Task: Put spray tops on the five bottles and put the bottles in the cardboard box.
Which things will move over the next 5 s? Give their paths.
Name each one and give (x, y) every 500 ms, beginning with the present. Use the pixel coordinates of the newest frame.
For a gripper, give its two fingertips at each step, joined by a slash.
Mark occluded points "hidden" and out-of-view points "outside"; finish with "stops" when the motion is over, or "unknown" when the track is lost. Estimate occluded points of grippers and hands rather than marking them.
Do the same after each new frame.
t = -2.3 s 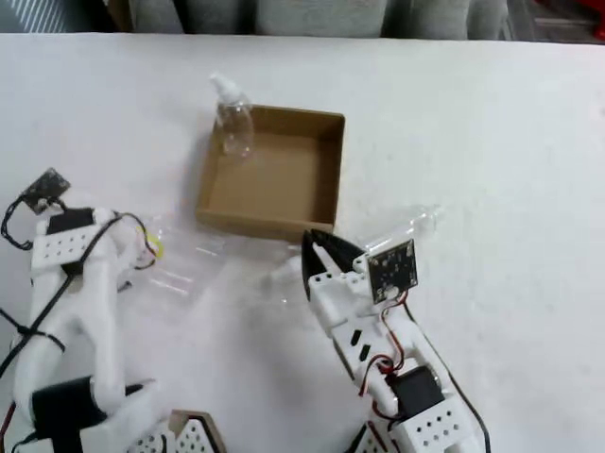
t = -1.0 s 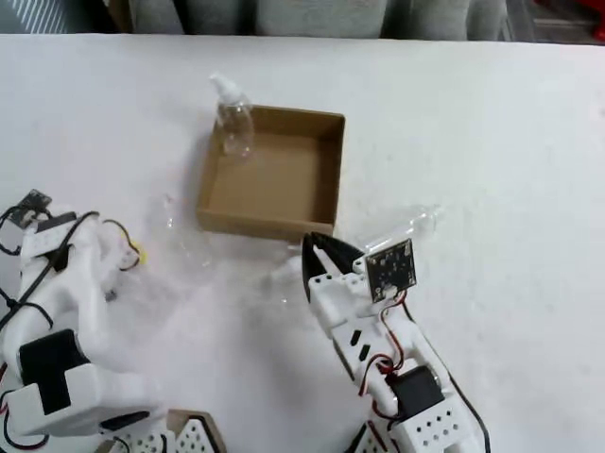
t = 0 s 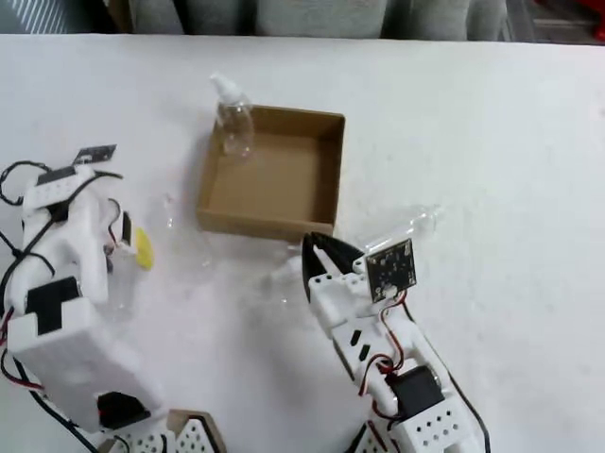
clear plastic bottle: (123, 283) (130, 281) (128, 281) (124, 278) (121, 275) (121, 269) (124, 262) (123, 262) (128, 260) (126, 259) (93, 248)
left gripper: (149, 269)/(102, 277) (155, 261)/(105, 270) (156, 258)/(106, 266) (153, 255)/(103, 261) (150, 252)/(100, 257) (151, 247)/(100, 252) (153, 241)/(102, 247) (153, 242)/(102, 243) (158, 241)/(109, 239) (155, 240)/(109, 239) (119, 219)/(74, 221)

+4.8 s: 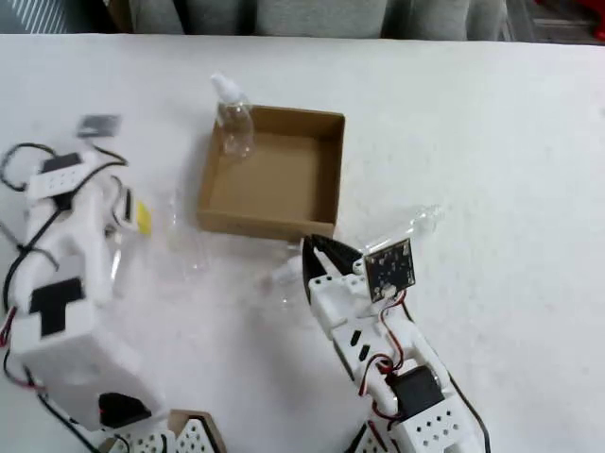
clear plastic bottle: (121, 256) (64, 240) hidden hidden hidden hidden hidden hidden hidden hidden hidden
left gripper: (148, 235)/(106, 234) (89, 203)/(42, 208) outside outside (12, 278)/(0, 310) (12, 275)/(0, 308) (19, 279)/(0, 311) (10, 277)/(0, 310) (2, 269)/(0, 304) outside outside
right gripper: (305, 237)/(312, 235) (305, 237)/(312, 235) (305, 237)/(311, 236) (294, 248)/(301, 246) (294, 250)/(301, 248) (294, 250)/(301, 248) (294, 250)/(301, 248) (293, 250)/(300, 248) (271, 266)/(278, 263) (206, 297)/(216, 289) (123, 316)/(141, 298)

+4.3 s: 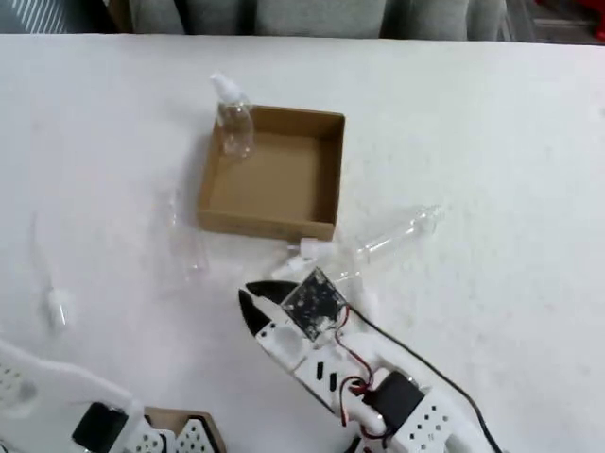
clear plastic bottle: hidden hidden hidden hidden hidden hidden (92, 291) (130, 321) (132, 318) stops
white spray top with tube: (52, 291) (52, 291) (52, 291) (48, 289) (71, 277) (192, 241) (336, 241) (463, 307) hidden hidden hidden
left gripper: outside outside outside outside outside outside (115, 251)/(69, 258) (159, 283)/(111, 286) (162, 281)/(114, 283) stops
right gripper: (239, 290)/(246, 285) (156, 308)/(171, 294) (73, 327)/(96, 304) (45, 325)/(68, 302) (77, 308)/(98, 286) (197, 277)/(221, 257) (340, 278)/(365, 261) (465, 342)/(487, 323) (494, 349)/(519, 336) (522, 357)/(548, 349) (521, 357)/(547, 353)

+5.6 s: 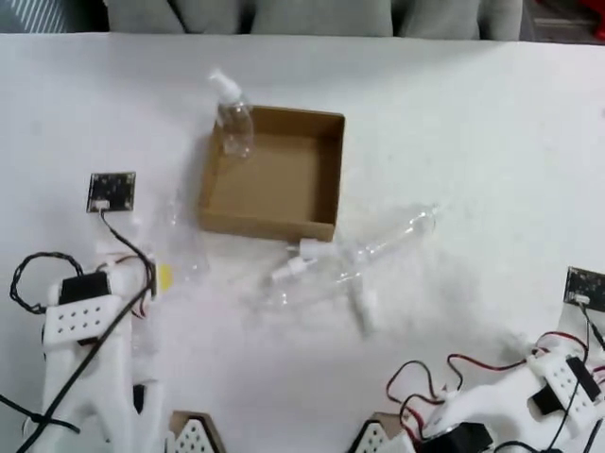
white spray top with tube: hidden hidden hidden (501, 347) (504, 351) (503, 345) (481, 328) (473, 332) hidden hidden hidden
right gripper: (521, 357)/(544, 359) (534, 357)/(553, 367) (530, 356)/(548, 369) (523, 346)/(539, 363) (522, 344)/(537, 363) (517, 335)/(533, 354) (501, 313)/(519, 331) (501, 310)/(521, 328) (493, 316)/(516, 332) (484, 314)/(508, 329) (482, 317)/(506, 331)

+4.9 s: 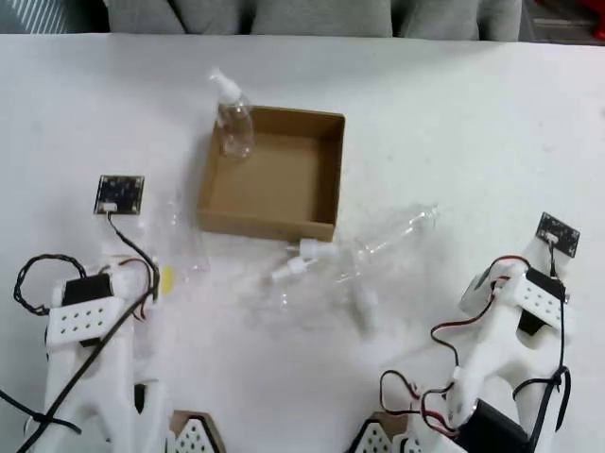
clear plastic bottle: (139, 317) (139, 317) (140, 319) (175, 268) (242, 240) (256, 227) (251, 229) (251, 231) stops
white spray top with tube: hidden hidden hidden hidden (453, 107) (401, 68) (296, 59) (275, 77) (277, 100) (273, 120) (258, 135)
left gripper: (170, 285)/(122, 283) (170, 285)/(122, 283) (171, 286)/(123, 284) (207, 234)/(159, 228) (284, 217)/(236, 199) (298, 215)/(249, 197) (292, 220)/(242, 201) (290, 224)/(242, 203) (289, 227)/(242, 205) stops
right gripper: (482, 316)/(506, 330) (481, 320)/(505, 333) (470, 279)/(497, 283) (480, 221)/(513, 218) (443, 133)/(479, 122) (382, 69)/(425, 59) (277, 69)/(317, 47) (257, 88)/(295, 63) (261, 109)/(297, 84) (257, 128)/(291, 102) (243, 144)/(274, 118)

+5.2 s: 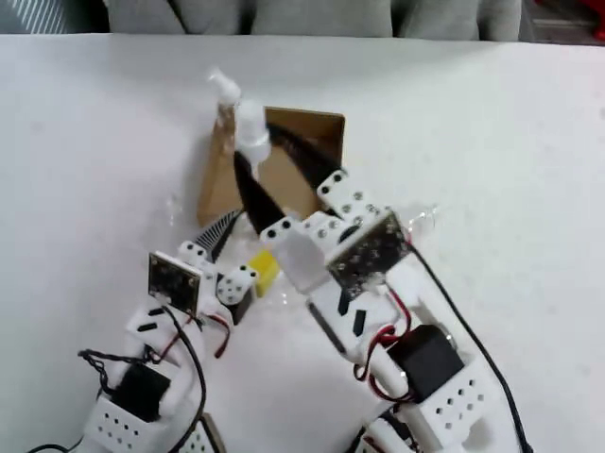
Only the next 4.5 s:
clear plastic bottle: (253, 236) (253, 237) (251, 235) (244, 231) (180, 185) (192, 140) (204, 133) (214, 135) (219, 139) (219, 143)
white spray top with tube: (252, 142) (259, 178) (260, 198) (251, 193) (171, 151) (188, 94) (202, 92) (209, 96) (212, 102) (219, 104)
left gripper: (288, 231)/(242, 210) (288, 230)/(241, 209) (287, 226)/(238, 207) (284, 218)/(234, 202) (216, 162)/(155, 160) (224, 118)/(174, 115) (235, 110)/(188, 108) (242, 110)/(198, 113) (245, 114)/(203, 116) (249, 120)/(208, 119)
right gripper: (237, 151)/(268, 124) (241, 175)/(285, 141) (259, 196)/(300, 167) (301, 213)/(313, 207) (366, 214)/(374, 213) (365, 221)/(373, 220) (365, 225)/(373, 223) stops

